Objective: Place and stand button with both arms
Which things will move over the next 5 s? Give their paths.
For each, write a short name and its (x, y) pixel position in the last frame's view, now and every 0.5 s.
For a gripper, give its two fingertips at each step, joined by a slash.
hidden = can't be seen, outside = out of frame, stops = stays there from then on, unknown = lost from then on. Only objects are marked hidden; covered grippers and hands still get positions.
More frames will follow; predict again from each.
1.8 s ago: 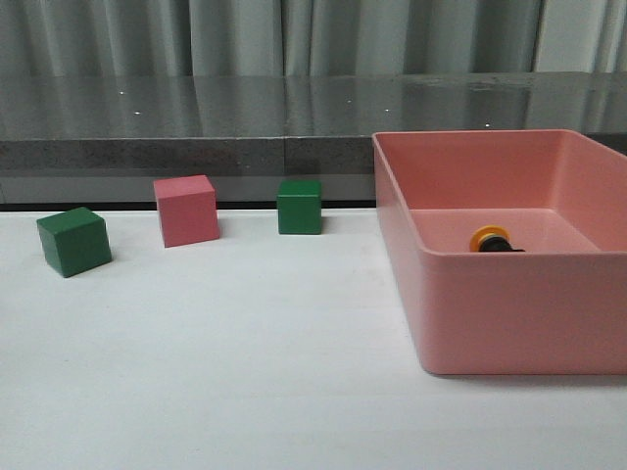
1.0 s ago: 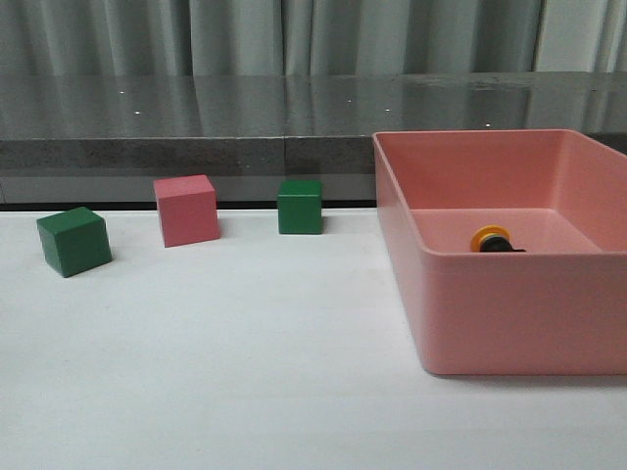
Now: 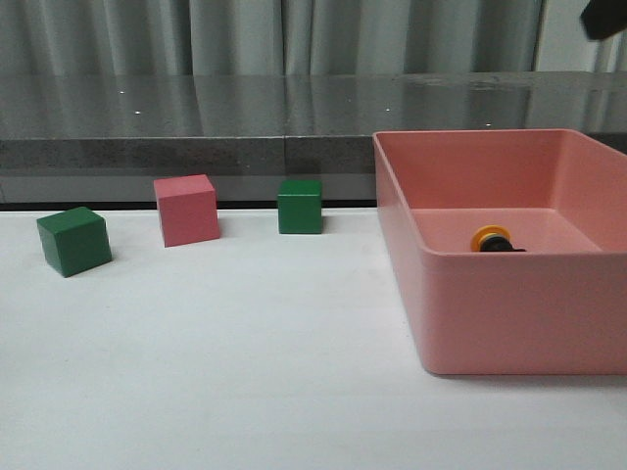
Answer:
yellow-capped push button: (504, 254) (501, 243) (499, 233) (451, 186) (279, 158) (200, 281) (206, 306) stops
robot's right gripper: (598, 33)/(600, 34) (502, 167)/(559, 170) (492, 269)/(542, 269) (450, 166)/(487, 166) (231, 181)/(248, 159) (192, 300)/(205, 268) (191, 237)/(204, 219) outside outside outside outside

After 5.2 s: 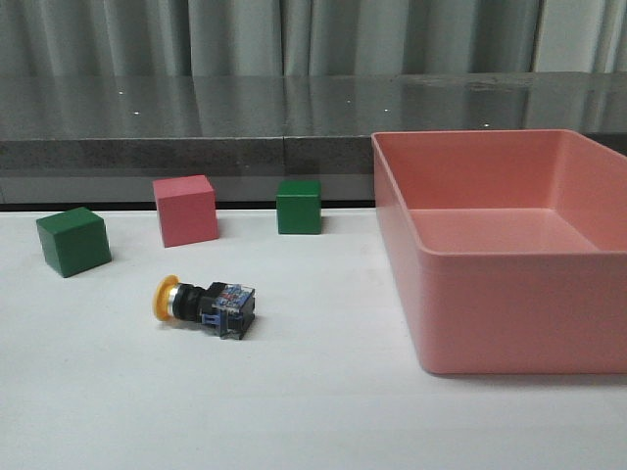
robot's left gripper: outside outside outside outside outside outside (126, 76)/(142, 74) (183, 154)/(181, 157) (192, 155)/(183, 171) (196, 208)/(179, 234) (213, 292)/(189, 324)

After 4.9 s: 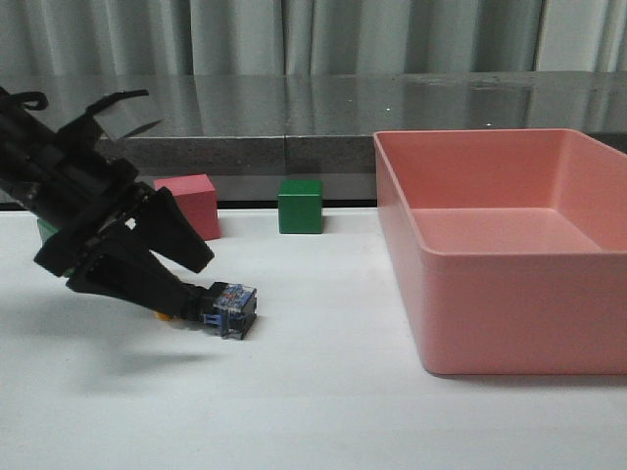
yellow-capped push button: (206, 306) (204, 309) (173, 265) (177, 227) (167, 248) (156, 274) (149, 284) stops
robot's left gripper: (213, 275)/(190, 307) (205, 322)/(189, 343) (165, 278)/(153, 291) (160, 198)/(143, 217) (163, 216)/(145, 236) (135, 267)/(113, 288) (141, 268)/(109, 299) (138, 214)/(97, 259) outside outside outside

